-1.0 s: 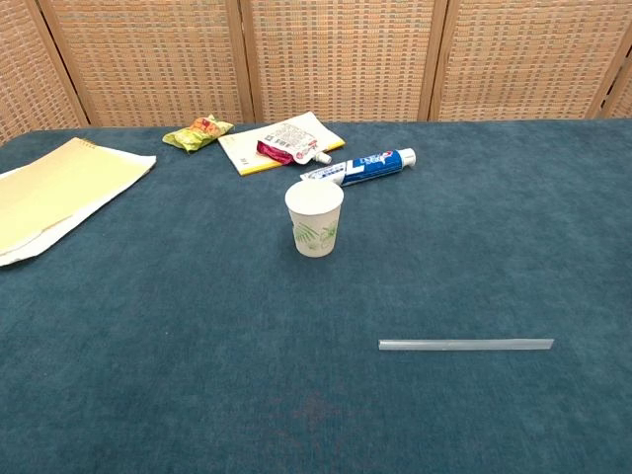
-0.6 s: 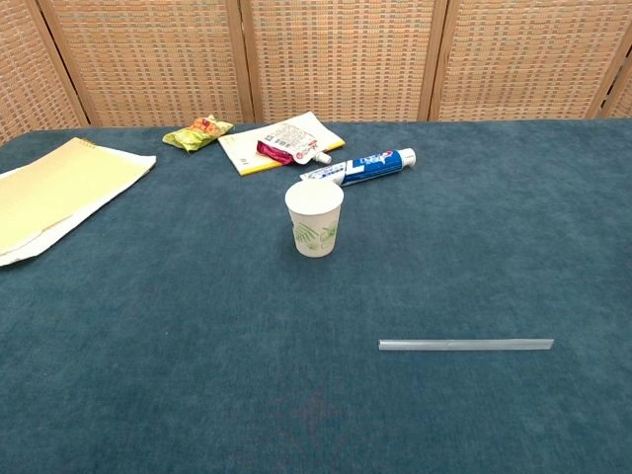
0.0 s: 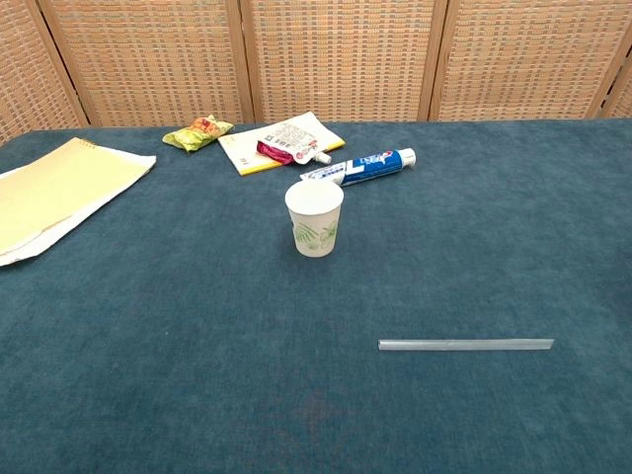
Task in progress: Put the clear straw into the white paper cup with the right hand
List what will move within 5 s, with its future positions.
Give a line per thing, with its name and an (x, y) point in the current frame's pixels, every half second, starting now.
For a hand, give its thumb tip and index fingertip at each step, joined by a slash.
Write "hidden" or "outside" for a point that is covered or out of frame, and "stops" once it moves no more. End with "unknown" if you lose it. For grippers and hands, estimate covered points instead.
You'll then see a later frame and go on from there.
clear plastic straw: (466, 345) (466, 345) (466, 345) (466, 345) (466, 345) (466, 345) (466, 345) (466, 343) (466, 345) (472, 323) (476, 191)
right robot hand: outside (601, 276)/(575, 211) (528, 307)/(513, 253) (504, 332)/(491, 280) (481, 348)/(471, 297) (468, 352)/(463, 307) (468, 352)/(470, 321) (470, 350)/(474, 331) (470, 353)/(474, 340) (474, 331)/(478, 320) (476, 199)/(482, 190)

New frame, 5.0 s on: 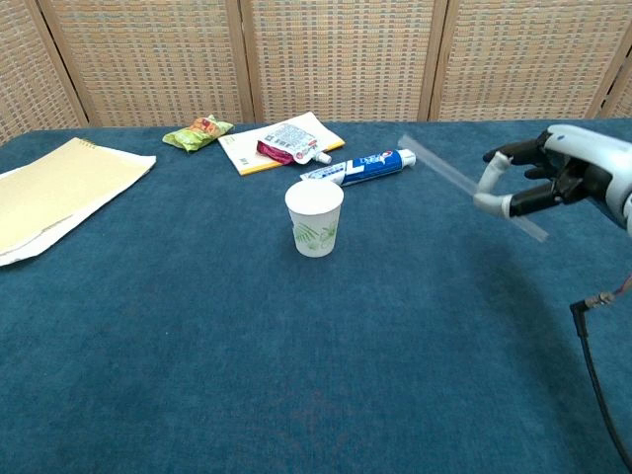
clear plastic straw: (476, 191) (440, 79) (406, 55) (390, 63) (351, 95) (321, 106) (318, 116) (300, 170) (289, 194) stops
right robot hand: (476, 199)/(482, 190) (436, 86)/(442, 82) (399, 54)/(405, 54) (384, 65)/(391, 66) (345, 100)/(353, 101) (316, 108)/(323, 109) (313, 116)/(320, 116) (303, 124)/(314, 119) (308, 120)/(319, 112) (387, 105)/(395, 89) (555, 183)/(547, 116)

